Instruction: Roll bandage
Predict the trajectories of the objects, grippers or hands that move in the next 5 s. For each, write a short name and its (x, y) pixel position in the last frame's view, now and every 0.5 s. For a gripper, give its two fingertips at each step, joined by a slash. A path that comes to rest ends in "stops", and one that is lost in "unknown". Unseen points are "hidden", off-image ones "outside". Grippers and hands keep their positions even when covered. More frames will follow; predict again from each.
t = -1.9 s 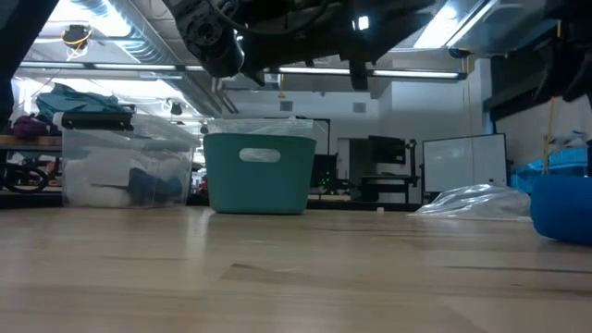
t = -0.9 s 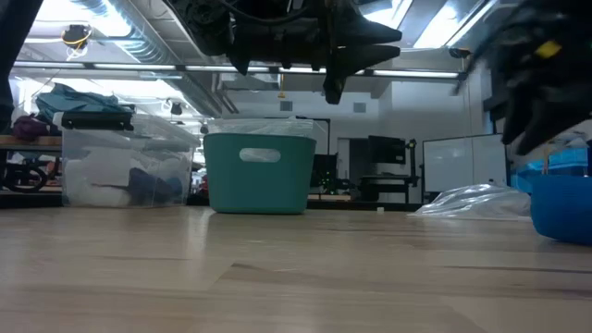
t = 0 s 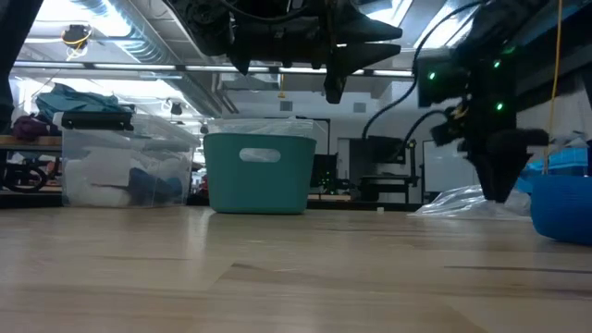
clear plastic zip bag: (479, 203) (478, 204) (476, 203) (471, 192) (467, 163) (456, 143) (446, 137) (446, 136) (441, 135) (436, 134) (420, 131)
robot's left gripper: (398, 50)/(399, 37) (398, 49)/(399, 36) (398, 49)/(399, 36) (399, 48)/(399, 36) (412, 30)/(413, 20) (422, 9)/outside outside (420, 13)/outside (402, 62)/(408, 58) (398, 73)/(400, 71) (394, 66)/(394, 65)
robot's right gripper: (502, 208)/(493, 205) (499, 227)/(488, 217) (495, 223)/(494, 222) (496, 200)/(496, 200) (503, 134)/(503, 134) (476, 69)/(476, 69) (477, 70)/(477, 70) (480, 64)/(480, 64) (482, 61)/(482, 61) (467, 54)/(467, 54) (459, 49)/(454, 62)

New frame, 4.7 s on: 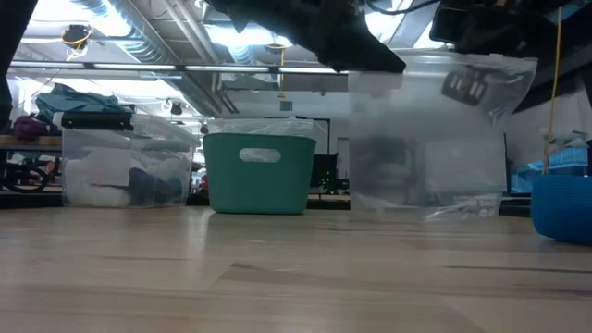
clear plastic zip bag: (434, 134) (411, 130) (388, 125) (364, 120) (365, 120) (363, 120) (369, 117) (366, 119) (361, 126) (345, 111) (396, 133)
robot's left gripper: (400, 71)/(400, 71) (380, 52)/(380, 52) (353, 36)/(354, 36) (345, 39)/(345, 39) (347, 40)/(347, 40) (346, 45)/(346, 45) (352, 38)/(352, 38) (353, 38)/(353, 36) (387, 12)/outside (397, 36)/(407, 18) (403, 27)/(410, 10)
robot's right gripper: (459, 54)/(458, 55) (453, 40)/(442, 62) (445, 20)/(422, 45) (477, 40)/(449, 64) (468, 57)/(444, 79) (467, 58)/(445, 78) (453, 70)/(448, 75) (449, 74)/(449, 75) (437, 88)/(437, 88) (428, 74)/(428, 74) (457, 86)/(457, 86)

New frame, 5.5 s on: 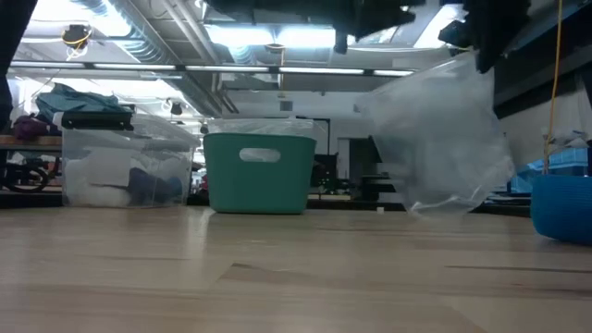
clear plastic zip bag: (438, 135) (426, 132) (413, 128) (401, 125) (410, 122) (430, 116) (447, 107) (464, 105) (475, 105) (474, 102) (456, 95)
robot's left gripper: (414, 18)/(423, 2) (416, 37)/(427, 28) (414, 42)/(424, 34) (418, 43)/(419, 42) (421, 43)/(422, 42) (420, 48)/(422, 46) (420, 49)/(422, 48) (421, 54)/(423, 52) (420, 62)/(422, 60) (421, 36)/(435, 20) (407, 36)/(419, 22)
robot's right gripper: (485, 74)/(485, 74) (452, 63)/(452, 63) (435, 58)/(435, 58) (435, 58)/(435, 58) (445, 58)/(445, 58) (470, 53)/(470, 53) (488, 40)/(488, 40) (498, 42)/(498, 42) (500, 42)/(500, 42) (491, 36)/(491, 36) (480, 30)/(480, 30)

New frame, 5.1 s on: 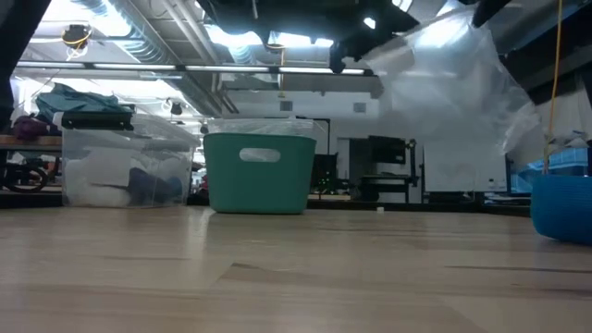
clear plastic zip bag: (452, 93) (447, 88) (443, 86) (442, 86) (429, 84) (421, 80) (416, 79) (421, 79) (435, 81) (449, 83) (471, 91)
robot's left gripper: (407, 40)/(419, 26) (413, 33)/(424, 19) (416, 19)/(427, 4) (413, 23)/(424, 8) (411, 25)/(422, 11) (409, 5)/outside (404, 12)/outside (408, 13)/outside (409, 36)/(420, 23) (404, 64)/(415, 53) (399, 81)/(410, 73)
robot's right gripper: (477, 29)/(477, 29) (477, 29)/(477, 29) (477, 29)/(477, 29) (477, 29)/(477, 29) (464, 31)/(464, 31) (461, 28)/(461, 28) (449, 21)/(449, 21) (448, 22)/(448, 22) (448, 22)/(448, 22) (458, 12)/(458, 12) (474, 16)/(474, 16)

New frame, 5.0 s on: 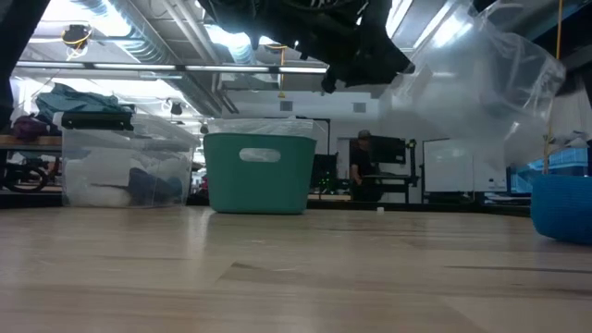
clear plastic zip bag: (471, 91) (472, 87) (441, 88) (430, 85) (425, 94) (420, 101) (425, 95) (436, 88) (440, 87) (443, 86) (446, 85)
robot's left gripper: (399, 81)/(410, 73) (402, 76)/(402, 75) (366, 76)/(366, 76) (369, 56)/(369, 56) (361, 72)/(361, 72) (356, 78)/(356, 78) (357, 77)/(357, 77) (367, 63)/(367, 63) (370, 59)/(370, 59) stops
robot's right gripper: (474, 16)/(474, 16) (471, 14)/(469, 16) outside/(443, 10) (444, 11)/(425, 27) (435, 5)/(417, 20) outside outside outside outside outside outside

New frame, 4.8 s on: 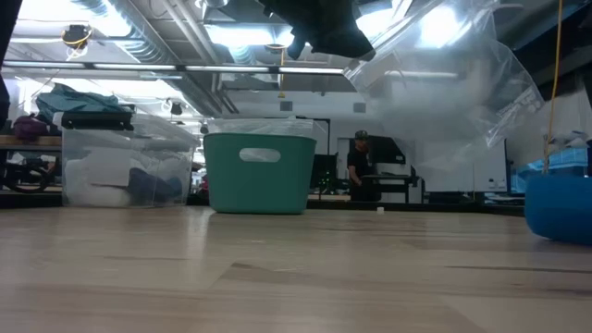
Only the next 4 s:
clear plastic zip bag: (446, 85) (446, 85) (446, 85) (446, 85) (437, 89) (410, 108) (405, 118) (394, 108) (335, 87)
blue bandage roll: (575, 210) (559, 210) (542, 209) (535, 202) (517, 169) (474, 83) (424, 11) (410, 5) (416, 12)
robot's left gripper: (370, 58)/(370, 58) (370, 58)/(370, 58) (370, 59)/(370, 59) (370, 59)/(370, 59) (366, 63)/(366, 63) (354, 80)/(354, 80) (340, 78)/(340, 78) (358, 36)/(358, 36) outside
robot's right gripper: outside outside outside/(570, 176) (546, 214)/(530, 193) (529, 158)/(526, 154) (475, 82)/(474, 80) outside (418, 2)/(419, 3) (424, 11)/(424, 11)

